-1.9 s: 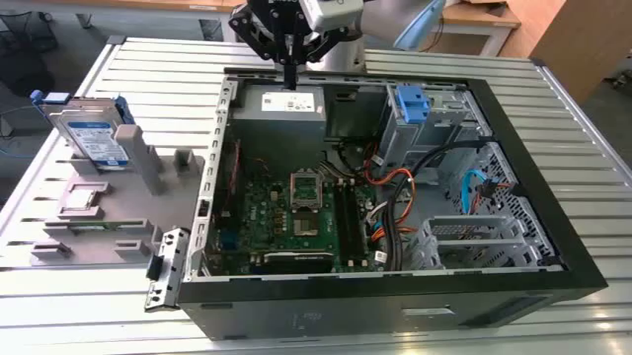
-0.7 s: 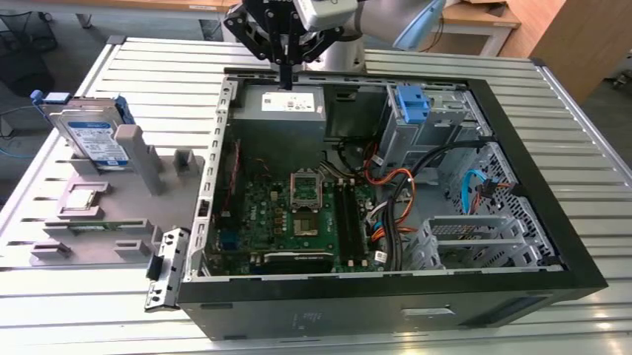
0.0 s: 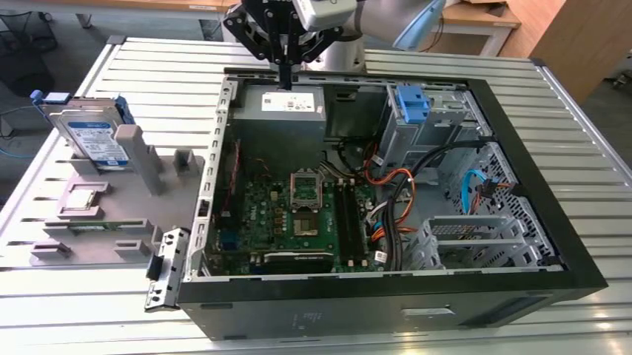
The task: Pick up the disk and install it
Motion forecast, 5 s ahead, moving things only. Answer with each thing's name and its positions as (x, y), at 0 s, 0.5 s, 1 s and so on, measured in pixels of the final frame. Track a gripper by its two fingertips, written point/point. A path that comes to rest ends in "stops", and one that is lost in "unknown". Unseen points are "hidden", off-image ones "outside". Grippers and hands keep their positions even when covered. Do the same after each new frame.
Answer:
gripper: (289, 89)/(288, 89) (287, 89)/(286, 89) (285, 89)/(284, 89) (285, 89)/(284, 89) (283, 89)/(283, 89) (279, 90)/(278, 90) (274, 90)/(273, 90) (269, 90)/(268, 90) (264, 90)/(264, 90) (261, 90)/(260, 90) (257, 90)/(257, 90)

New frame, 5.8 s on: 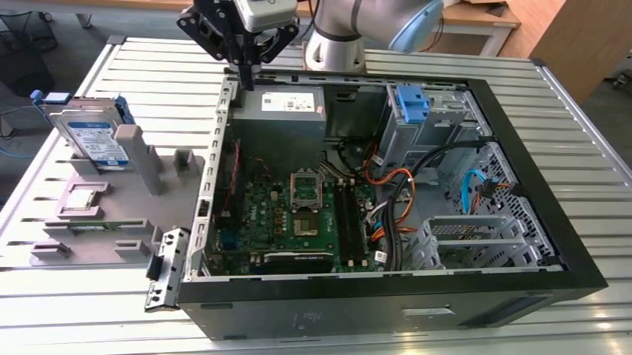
gripper: (252, 91)/(251, 90) (248, 91)/(248, 91) (245, 91)/(245, 91) (242, 91)/(242, 91) (238, 91)/(237, 91) (233, 91)/(232, 91) (228, 91)/(227, 91) (224, 91)/(224, 91) (221, 92)/(221, 92) (218, 92)/(217, 92) (214, 92)/(213, 92)

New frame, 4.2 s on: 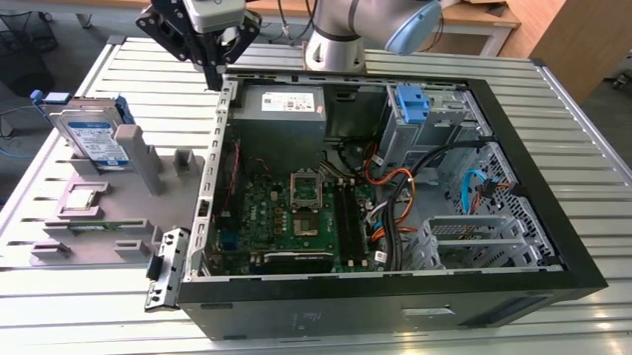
gripper: (220, 92)/(219, 92) (216, 92)/(216, 92) (212, 92)/(212, 92) (206, 92)/(205, 92) (199, 93)/(198, 93) (191, 93)/(191, 93) (184, 93)/(183, 93) (176, 93)/(175, 93) (169, 94)/(169, 93) (162, 94)/(161, 94) (156, 94)/(155, 94)

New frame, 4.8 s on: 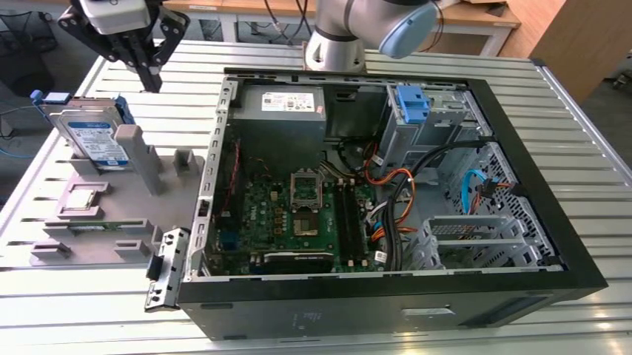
gripper: (158, 94)/(157, 94) (155, 94)/(155, 94) (155, 94)/(154, 94) (153, 94)/(152, 94) (143, 94)/(143, 94) (142, 94)/(141, 94) (140, 94)/(140, 94) (134, 95)/(133, 94) (127, 95)/(127, 95) (122, 95)/(121, 95) (118, 95)/(117, 95)

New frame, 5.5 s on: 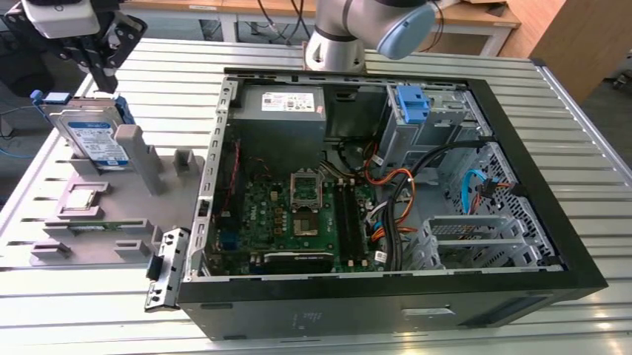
gripper: (114, 95)/(113, 95) (109, 96)/(109, 96) (105, 96)/(104, 96) (101, 96)/(100, 96) (98, 97)/(97, 97) (95, 97)/(95, 97) (93, 97)/(93, 97) (91, 97)/(91, 97) stops

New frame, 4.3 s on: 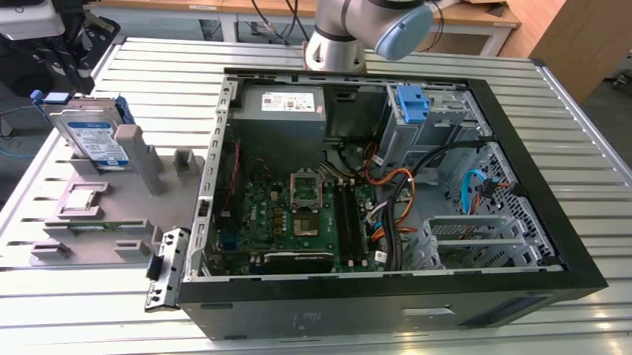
gripper: (91, 97)/(91, 97) (90, 97)/(89, 97) (85, 98)/(85, 98) (85, 100)/(85, 100) (85, 102)/(85, 102) (82, 103)/(82, 102) (79, 103)/(78, 103) stops

